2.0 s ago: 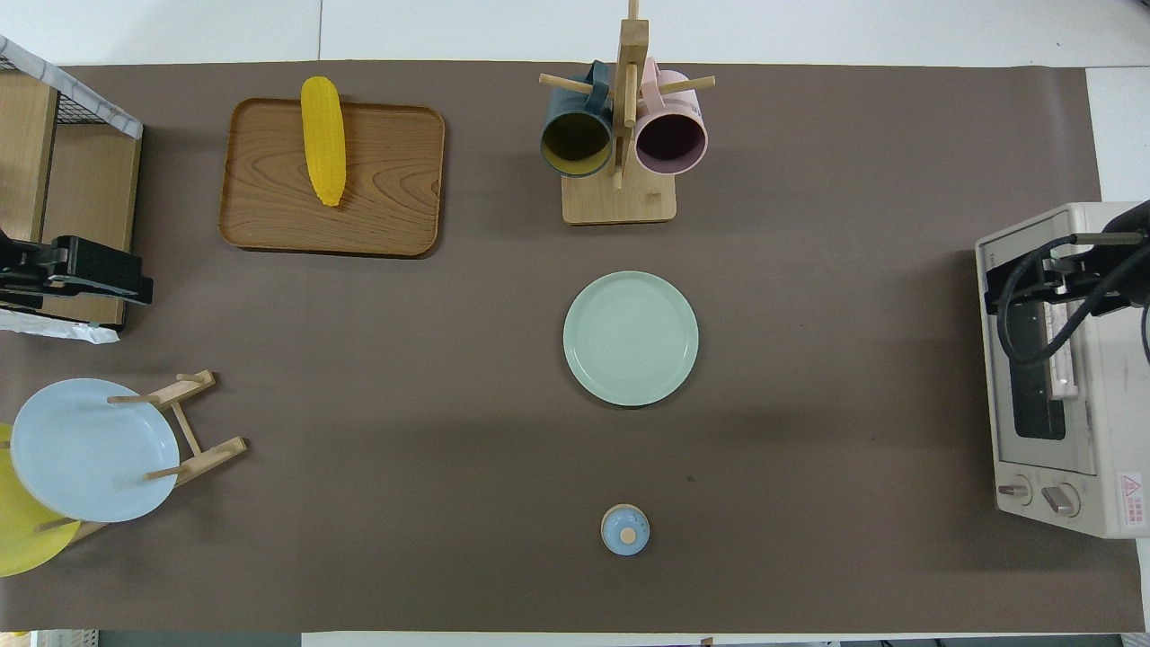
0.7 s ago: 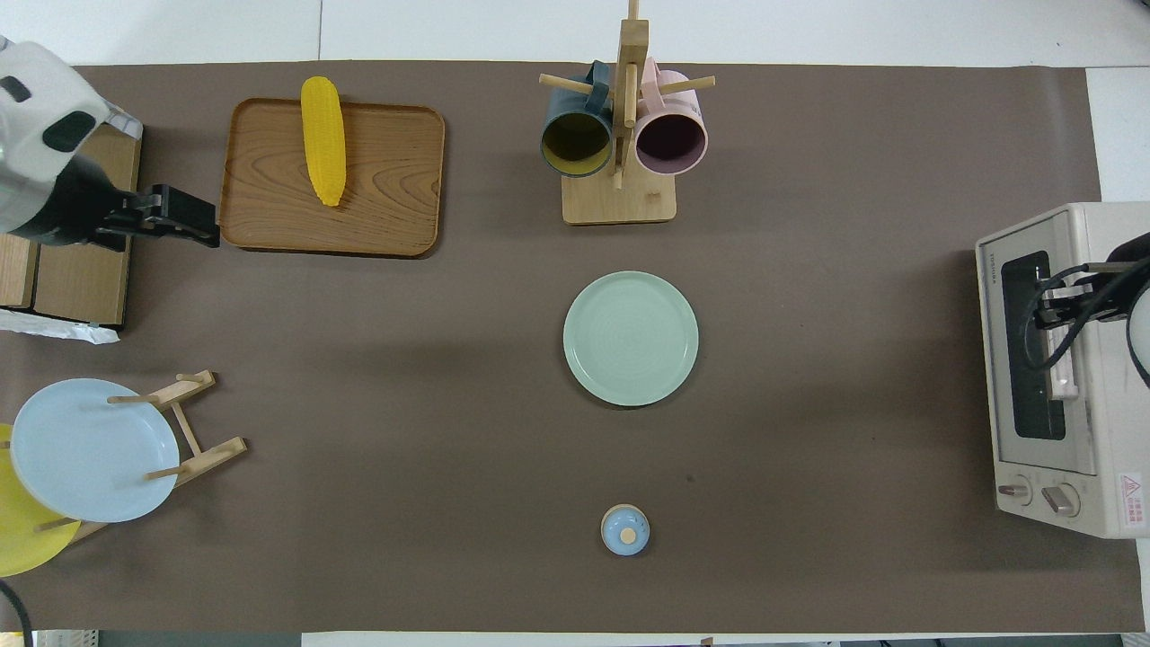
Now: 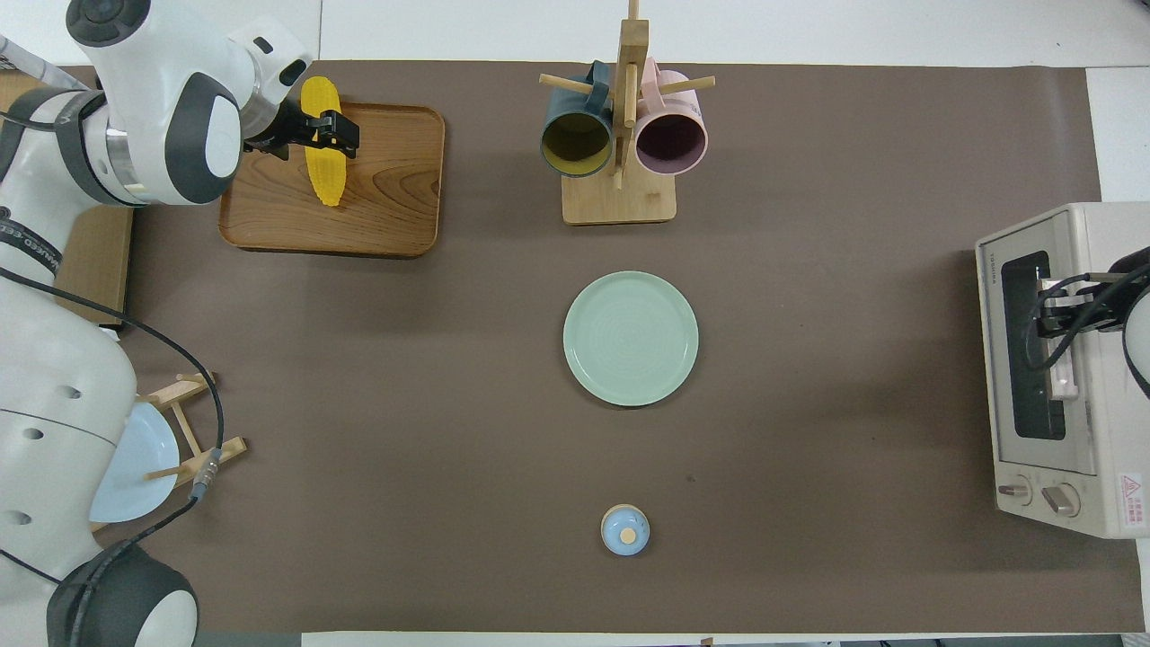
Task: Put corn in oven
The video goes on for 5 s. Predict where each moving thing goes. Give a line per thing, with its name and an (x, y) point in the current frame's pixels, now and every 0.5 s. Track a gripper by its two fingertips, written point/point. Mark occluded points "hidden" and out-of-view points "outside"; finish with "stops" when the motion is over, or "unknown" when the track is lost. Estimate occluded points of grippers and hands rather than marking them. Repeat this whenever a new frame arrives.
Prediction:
yellow corn cob: (323, 140) (325, 141) (327, 141) (352, 163) (459, 292) (554, 354) (605, 354) (625, 356) (625, 358) hidden hidden
toaster oven door with glass window: (1037, 343) (1037, 343) (1037, 343) (1021, 344) (970, 346) (950, 348) (937, 351) stops
robot's left gripper: (346, 147)/(284, 150) (351, 140)/(292, 142) (345, 140)/(311, 141) (350, 143)/(310, 148) (492, 297)/(448, 302) (597, 365)/(556, 369) (635, 343)/(597, 347) (649, 349)/(602, 353) (600, 316)/(533, 323) (406, 265)/(330, 272) (209, 263)/(116, 271)
robot's right gripper: (1046, 327)/(1045, 327) (1059, 329)/(1058, 329) (1058, 329)/(1057, 329) (1002, 326)/(1001, 326) (913, 324)/(912, 324) (868, 322)/(868, 322) (857, 318)/(856, 318) (772, 309)/(771, 309) (754, 291)/(723, 287) (604, 315)/(562, 306) (579, 326)/(551, 320)

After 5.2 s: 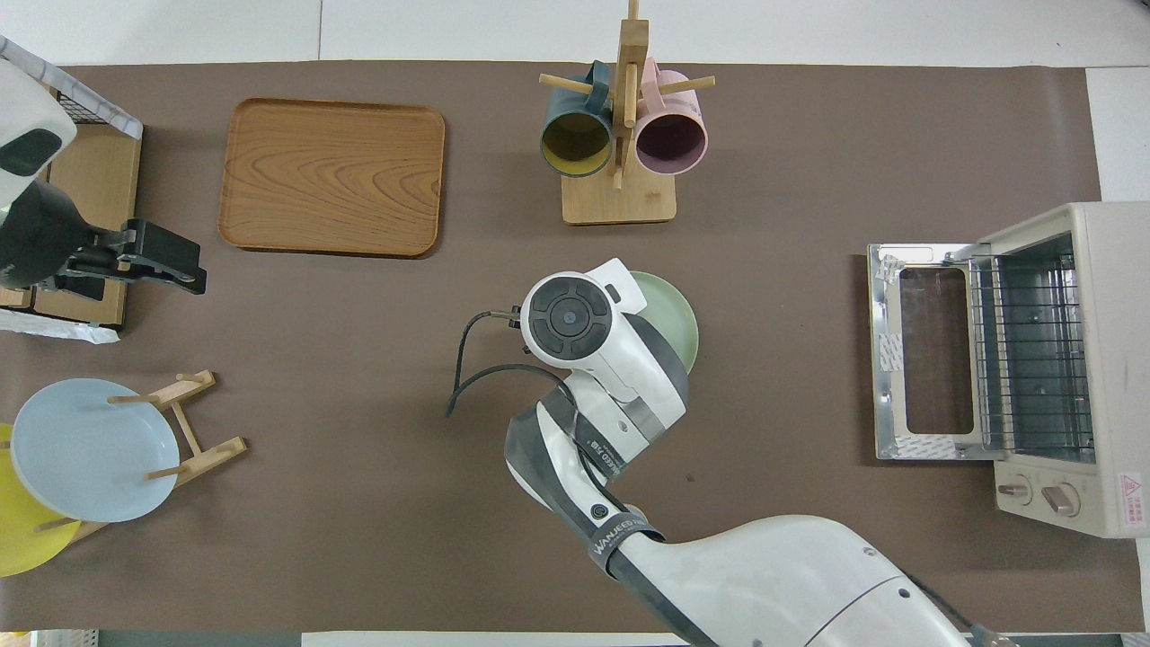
yellow corn cob: hidden hidden (743, 315) (873, 305) (998, 310) (1052, 326) hidden hidden hidden (1039, 349) (1039, 349)
light green plate: (631, 338) (645, 333) (715, 312) (842, 302) (970, 308) (1030, 325) hidden hidden hidden (1037, 347) (1037, 347)
robot's left gripper: (194, 278)/(98, 286) (189, 282)/(91, 290) (184, 279)/(86, 287) (157, 274)/(53, 277) (168, 271)/(70, 275) stops
robot's right gripper: (577, 331)/(552, 326) (588, 324)/(585, 324) (667, 299)/(665, 299) (803, 280)/(801, 280) (894, 291)/(892, 290) (960, 320)/(957, 320) (951, 340)/(949, 340) (970, 342)/(967, 343) (988, 341)/(948, 343) (951, 324)/(905, 326) (853, 328)/(852, 328)

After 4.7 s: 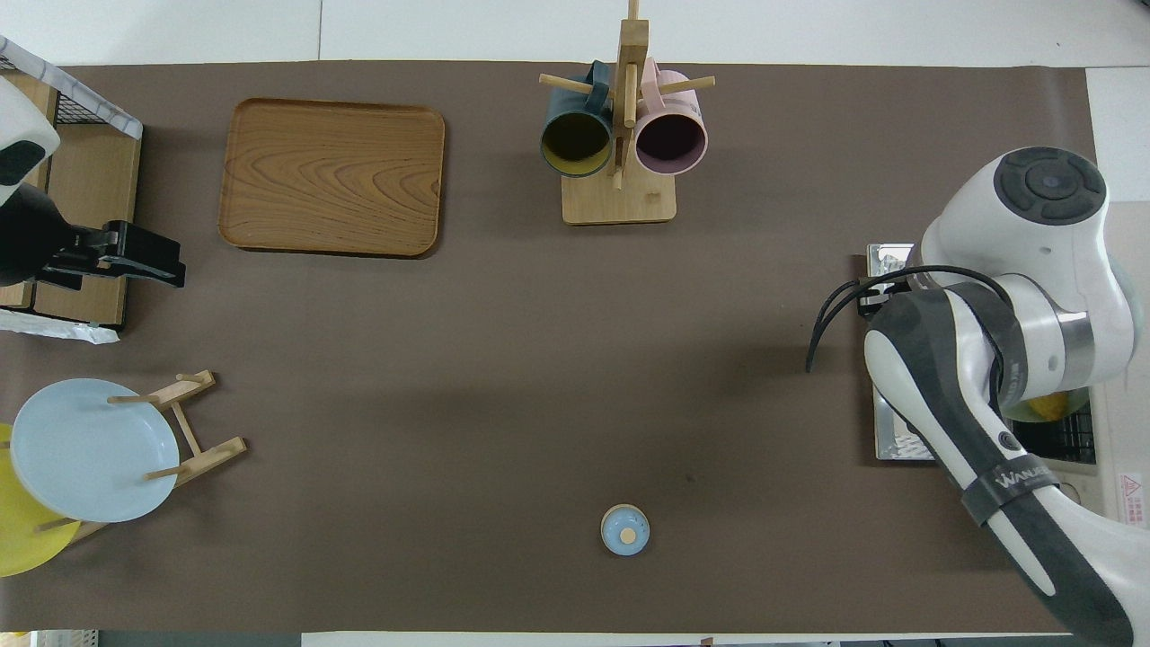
light green plate: (1037, 347) (1037, 347) (1037, 347) (1037, 347) (1050, 348) (1065, 349) stops
toaster oven door with glass window: (933, 352) (933, 352) (933, 352) (933, 352) (951, 349) (1001, 345) (1037, 343) stops
robot's right gripper: (908, 322)/(888, 323) (834, 335)/(833, 335) (846, 336)/(846, 336) (863, 337)/(862, 337) (896, 332)/(896, 332) (1047, 331)/(1047, 331) (1128, 326)/(1100, 326) outside/(1076, 309) (1143, 298)/(1042, 307) (1113, 312)/(1010, 319) (1138, 311)/(1034, 314)

